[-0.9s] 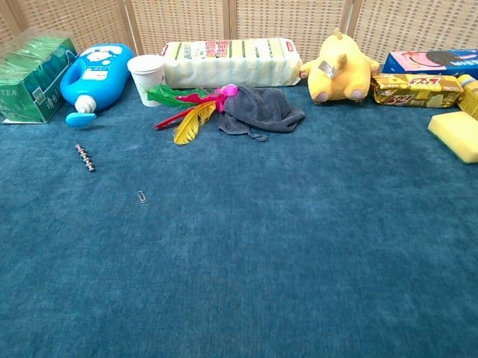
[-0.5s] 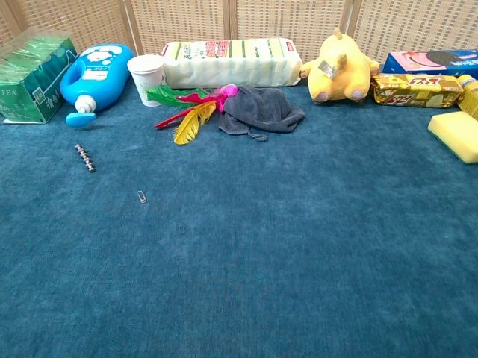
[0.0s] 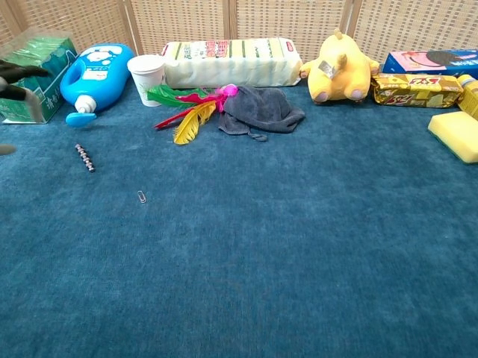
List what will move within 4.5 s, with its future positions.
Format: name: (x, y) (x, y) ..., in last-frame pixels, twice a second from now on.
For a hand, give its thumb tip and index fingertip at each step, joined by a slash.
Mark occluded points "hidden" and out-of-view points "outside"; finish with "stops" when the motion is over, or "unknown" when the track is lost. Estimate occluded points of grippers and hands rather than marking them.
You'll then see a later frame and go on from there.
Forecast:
silver magnetic bead chain: (85, 158) (85, 158) (85, 158) (85, 158) (86, 158) (86, 158) (80, 156) (76, 153) (91, 145) (88, 138)
five-fingered robot hand: (14, 148)/(38, 120) (58, 157)/(74, 140) (75, 163)/(90, 152) (86, 172)/(101, 160) (91, 172)/(103, 161) (91, 171)/(98, 163) (85, 168)/(92, 161) (83, 162)/(90, 157) (79, 140)/(85, 134) (73, 131)/(80, 125)

